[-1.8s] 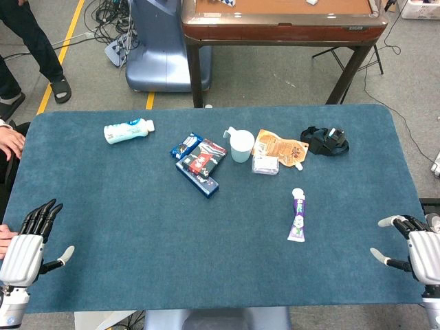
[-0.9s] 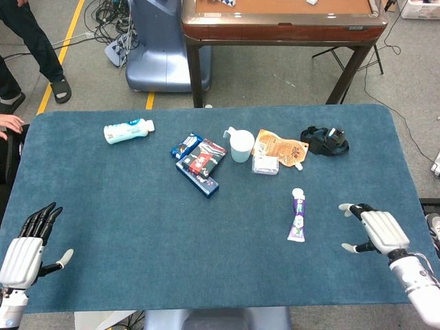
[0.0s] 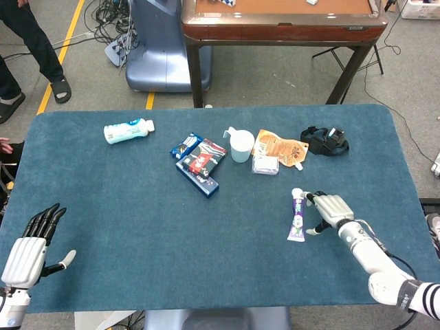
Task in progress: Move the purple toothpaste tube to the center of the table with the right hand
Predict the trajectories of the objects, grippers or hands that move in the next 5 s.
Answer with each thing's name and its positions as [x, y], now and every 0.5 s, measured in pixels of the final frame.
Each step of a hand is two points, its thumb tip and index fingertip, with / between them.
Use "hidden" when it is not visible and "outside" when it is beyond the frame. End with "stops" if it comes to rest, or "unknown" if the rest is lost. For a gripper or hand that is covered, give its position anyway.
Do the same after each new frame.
purple toothpaste tube: [297, 216] [285, 216] [279, 219] [274, 222] [276, 219] [283, 210] [289, 202] [289, 201] [289, 202] [293, 196] [293, 194]
left robot hand: [75, 251]/[65, 208] [73, 251]/[63, 208] [72, 252]/[63, 209] [72, 252]/[63, 209] [70, 253]/[61, 210] [70, 254]/[60, 210] [70, 254]/[61, 211] [69, 255]/[60, 211] [67, 255]/[58, 212] [67, 255]/[58, 212] [64, 257]/[53, 213]
right robot hand: [307, 231]/[302, 195] [291, 231]/[278, 195] [286, 234]/[273, 197] [280, 236]/[269, 198] [279, 229]/[269, 190] [284, 222]/[275, 183] [288, 221]/[280, 184] [288, 216]/[282, 184] [281, 220]/[275, 191] [281, 212]/[275, 184] [283, 208]/[275, 181]

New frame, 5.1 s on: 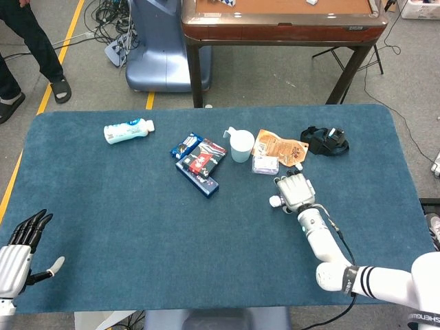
purple toothpaste tube: [293, 195] [292, 196] [291, 196] [289, 196] [281, 199] [250, 212] [221, 219] [212, 222] [211, 221] [214, 217] [212, 216]
left robot hand: [63, 257]/[52, 214] [64, 258]/[53, 214] [64, 258]/[53, 214] [66, 256]/[57, 212] [78, 245]/[79, 201] [121, 233]/[142, 202] [161, 245]/[188, 219] [170, 244]/[197, 219] [165, 245]/[192, 219] [164, 245]/[190, 220] [159, 239]/[182, 212]
right robot hand: [283, 208]/[275, 180] [288, 206]/[281, 181] [291, 204]/[285, 184] [289, 203]/[284, 188] [283, 206]/[276, 190] [255, 217]/[245, 201] [229, 224]/[217, 209] [219, 225]/[208, 212] [219, 223]/[209, 210] [219, 220]/[209, 207] [219, 219]/[209, 205]

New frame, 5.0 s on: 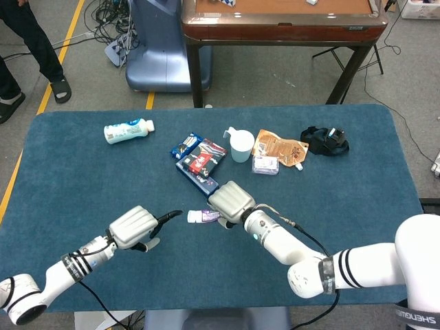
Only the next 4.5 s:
purple toothpaste tube: [212, 216] [206, 220] [189, 227] [171, 227] [164, 224] [164, 222] [170, 223] [200, 228] [213, 230] [215, 232]
left robot hand: [159, 239]/[182, 212] [128, 209]/[145, 179] [120, 196]/[135, 162] [136, 203]/[151, 163] [152, 210]/[166, 166] [162, 216]/[174, 170] [156, 216]/[168, 170] [130, 215]/[137, 170] [106, 216]/[110, 173] [84, 221]/[76, 174]
right robot hand: [219, 219]/[209, 205] [213, 224]/[206, 210] [195, 232]/[191, 217] [175, 233]/[174, 219] [166, 229]/[166, 216] [164, 227]/[163, 214] [170, 227]/[168, 214] [200, 231]/[194, 217] [220, 235]/[203, 208] [266, 220]/[253, 184]

